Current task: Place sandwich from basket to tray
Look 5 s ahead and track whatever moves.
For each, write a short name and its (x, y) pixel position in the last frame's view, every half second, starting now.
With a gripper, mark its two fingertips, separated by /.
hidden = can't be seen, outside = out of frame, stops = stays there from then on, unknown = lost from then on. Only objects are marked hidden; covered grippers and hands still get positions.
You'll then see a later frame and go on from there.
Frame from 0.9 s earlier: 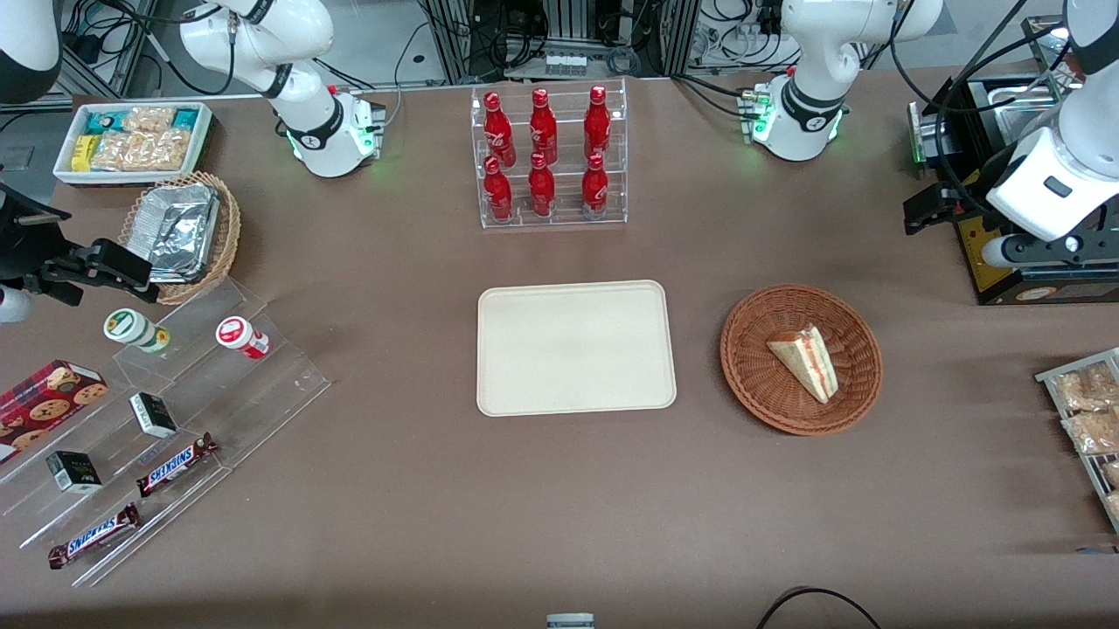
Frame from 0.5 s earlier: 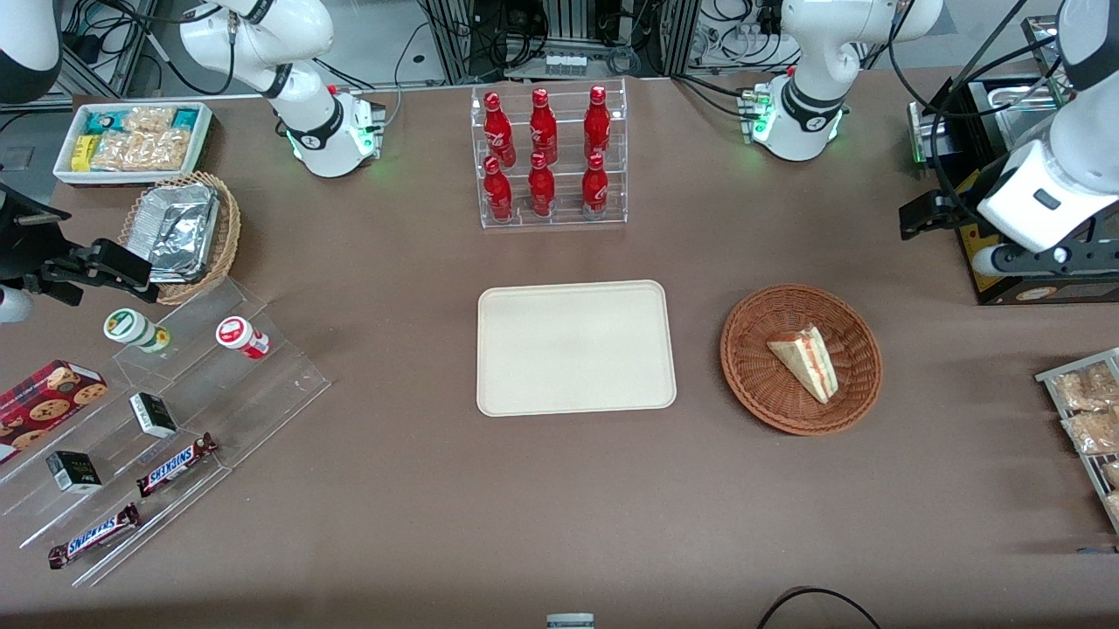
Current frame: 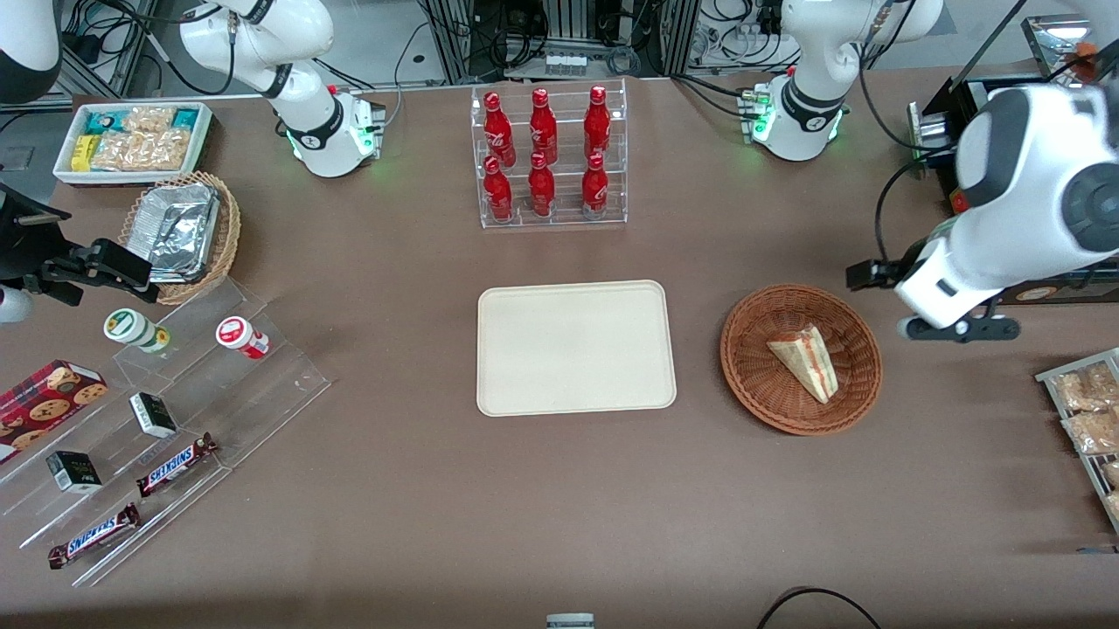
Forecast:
wrapped triangular sandwich: (806, 362) (806, 362) (806, 362) (806, 362) (806, 362) (806, 364) (782, 353) (717, 355) (642, 353) (591, 348) (567, 345)
gripper: (856, 283)/(918, 283) (824, 317)/(877, 315) (807, 336)/(853, 318) (790, 355)/(825, 326) (786, 357)/(820, 328) (796, 350)/(807, 341) (785, 333)/(792, 329) (709, 325)/(717, 323) (625, 326)/(632, 324) (580, 325)/(586, 323) (560, 322)/(567, 320)

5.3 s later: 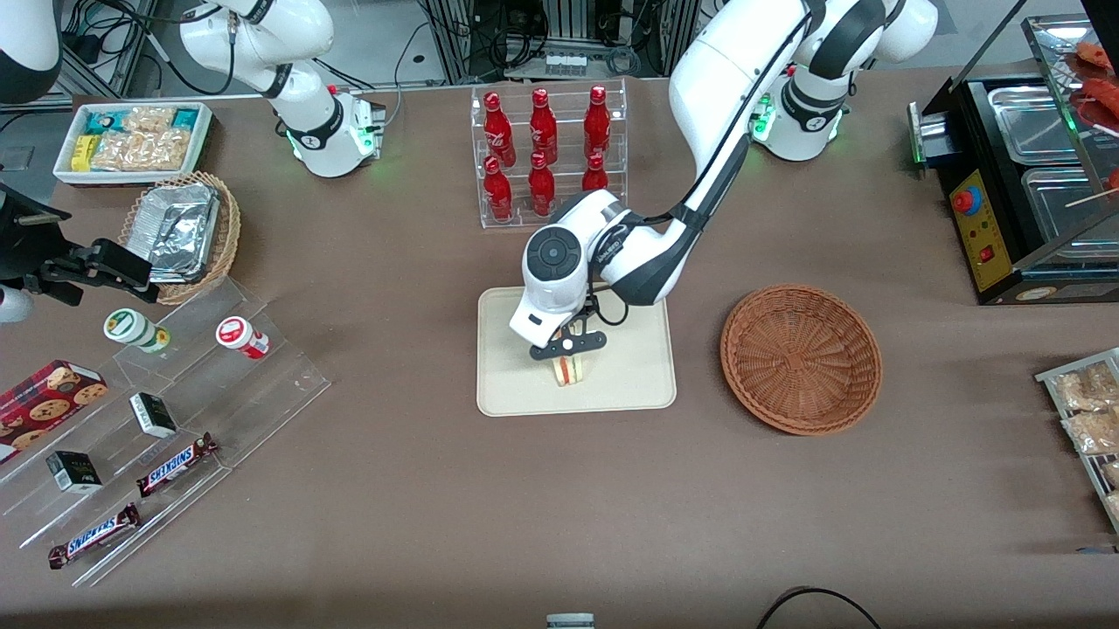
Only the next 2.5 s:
gripper: (553, 326)/(568, 322) (549, 310)/(599, 302) (621, 318)/(675, 305) (718, 320)/(777, 311) (785, 293)/(848, 286) (861, 236)/(929, 234)

